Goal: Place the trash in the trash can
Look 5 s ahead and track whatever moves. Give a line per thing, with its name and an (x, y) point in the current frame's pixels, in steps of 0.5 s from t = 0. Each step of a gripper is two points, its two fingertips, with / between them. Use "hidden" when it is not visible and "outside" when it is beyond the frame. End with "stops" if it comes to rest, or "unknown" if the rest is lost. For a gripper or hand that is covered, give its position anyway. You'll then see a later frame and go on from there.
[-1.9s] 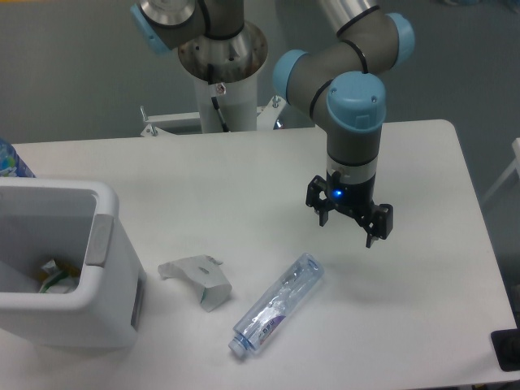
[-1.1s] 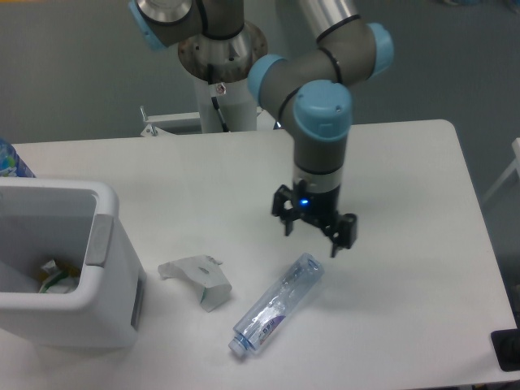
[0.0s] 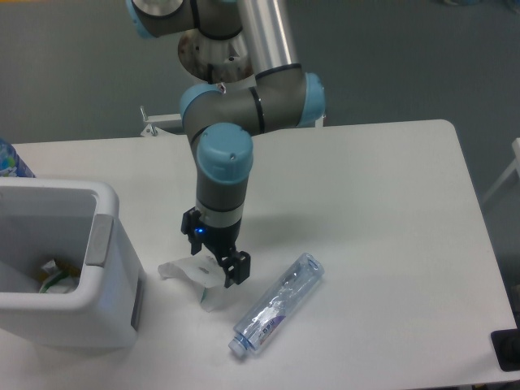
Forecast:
crumpled white wrapper: (199, 280) (197, 279) (186, 278) (205, 288) (200, 288) (171, 286) (100, 248) (40, 255) (50, 276) (54, 283) (54, 283)
gripper: (228, 284)/(197, 254) (214, 292)/(185, 261) (200, 284)/(185, 266) (197, 271)/(197, 271) (192, 271)/(192, 271) (162, 272)/(162, 272) (84, 223)/(84, 223) (48, 227)/outside (117, 247)/(64, 205) (247, 311)/(195, 278) (283, 334)/(235, 309)

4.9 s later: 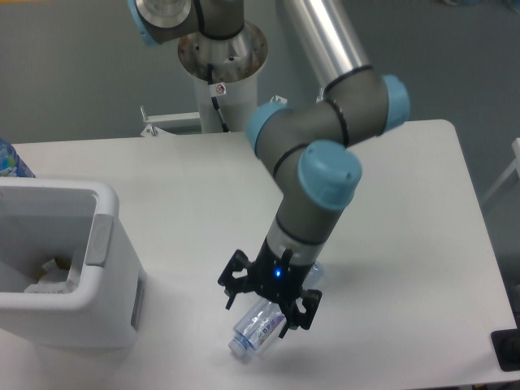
clear plastic bottle: (279, 304) (279, 304) (279, 304) (279, 305) (282, 308) (286, 311) (226, 281) (147, 243) (54, 205) (34, 213) (63, 237)
gripper: (281, 331)/(233, 305) (267, 342)/(224, 317) (271, 345)/(231, 321) (269, 348)/(234, 326) (262, 349)/(241, 336) (268, 351)/(250, 340) (236, 328)/(213, 314) (139, 253)/(115, 228) outside outside outside

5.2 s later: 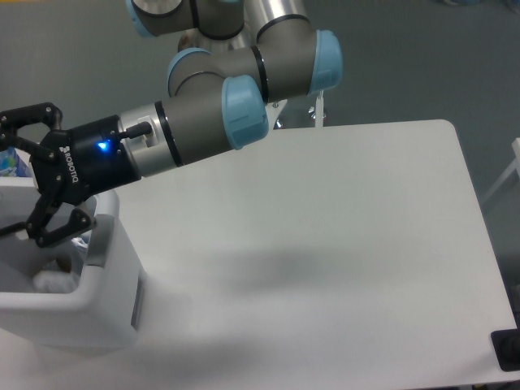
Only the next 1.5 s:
gripper: outside (111, 251)/(69, 186) (290, 295)/(236, 265) (366, 281)/(313, 260)

